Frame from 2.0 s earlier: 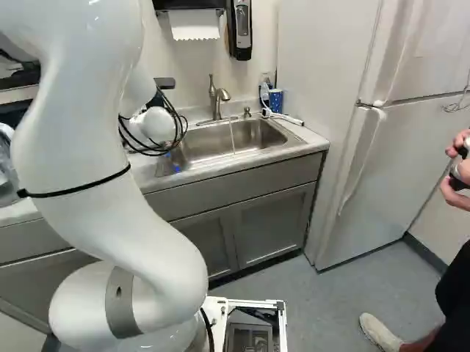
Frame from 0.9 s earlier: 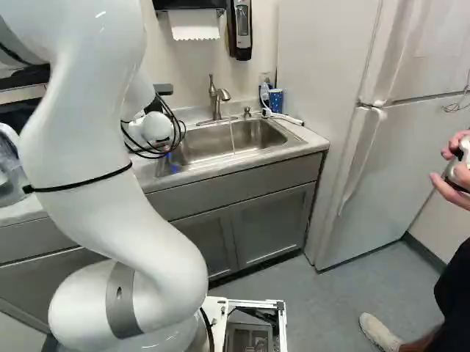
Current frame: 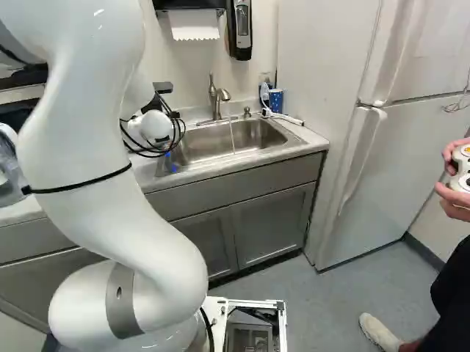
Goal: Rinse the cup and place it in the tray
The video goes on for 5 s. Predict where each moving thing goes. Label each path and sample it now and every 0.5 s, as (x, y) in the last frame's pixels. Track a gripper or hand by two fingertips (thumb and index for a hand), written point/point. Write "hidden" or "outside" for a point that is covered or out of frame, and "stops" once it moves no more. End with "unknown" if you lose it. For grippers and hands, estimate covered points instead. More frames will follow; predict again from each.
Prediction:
white game controller: (464, 169) (465, 170) (465, 167) (464, 165) (463, 163) (464, 163) (465, 162) stops
black robot gripper: (140, 122)/(173, 116) (137, 114)/(171, 108) (136, 106)/(170, 100) (138, 99)/(172, 93) (144, 92)/(180, 86) (152, 85)/(188, 80) (159, 77)/(196, 72) (167, 70)/(203, 65) (172, 64)/(209, 59) (176, 59)/(213, 54) (177, 63)/(214, 59)
human hand on the left: (452, 149)/(448, 169) (452, 150)/(449, 169) (451, 148)/(450, 167) (451, 147)/(449, 165) (454, 144)/(449, 160) (457, 143)/(452, 159) (459, 142)/(454, 158) (459, 141)/(455, 157) (461, 140)/(457, 156) (464, 140)/(460, 155) (465, 142)/(456, 156)
human hand on the right: (468, 182)/(436, 186) (469, 184)/(442, 192) (469, 181)/(441, 189) (469, 179)/(436, 185) (469, 174)/(434, 178) (469, 172)/(435, 175) (469, 171)/(436, 174) (469, 169)/(437, 171) (469, 167)/(440, 170) (469, 166)/(444, 170) (469, 167)/(445, 171)

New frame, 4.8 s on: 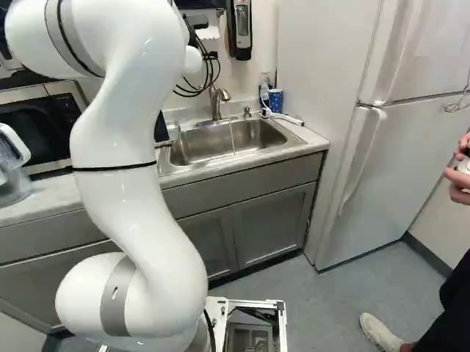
white game controller: (468, 160) (468, 161) (469, 162) (469, 163) (469, 163) (468, 163) (468, 163) (469, 165) (469, 170) (469, 176) hidden
black robot gripper: (178, 61)/(214, 56) (177, 66)/(213, 62) (176, 70)/(212, 65) (175, 72)/(211, 68) (175, 73)/(211, 70) (175, 75)/(211, 71) (176, 76)/(212, 72) (178, 76)/(215, 72) (181, 76)/(220, 73) (187, 78)/(226, 76) (191, 93)/(231, 92)
human hand on the left: (465, 142)/(456, 155) (465, 142)/(456, 156) (465, 143)/(455, 156) (464, 143)/(455, 157) (464, 144)/(455, 157) (464, 144)/(455, 157) (465, 144)/(456, 156) (468, 144)/(458, 155) (469, 147)/(460, 157) (469, 150)/(461, 161) outside
human hand on the right: (469, 166)/(445, 171) (469, 168)/(446, 172) (469, 168)/(446, 173) (469, 169)/(446, 174) (469, 169)/(446, 174) (469, 169)/(445, 173) (469, 169)/(446, 173) (469, 172)/(449, 175) (469, 175)/(450, 179) (469, 179)/(452, 183) (469, 183)/(458, 188)

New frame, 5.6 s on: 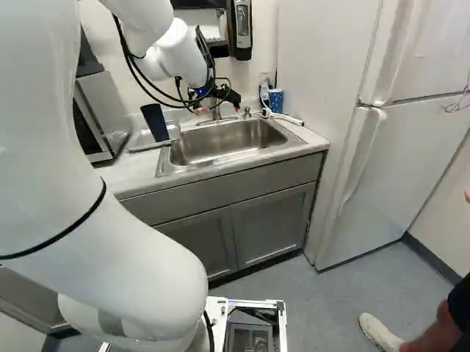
dark blue cup: (155, 122) (156, 122) (157, 122) (162, 120) (180, 116) (198, 111) (211, 108) (224, 105) stops
metal faucet handle: (212, 84) (213, 84) (213, 84) (219, 84) (235, 83) (251, 82) (263, 80) (275, 79) stops

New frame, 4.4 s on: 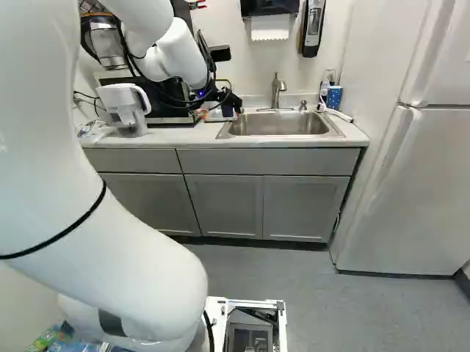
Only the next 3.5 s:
black robot gripper: (197, 115)/(239, 116) (196, 117)/(238, 118) (195, 122)/(237, 122) (193, 128)/(236, 129) (191, 137)/(234, 138) (190, 148)/(232, 149) (189, 157)/(233, 159) (190, 163)/(233, 164)

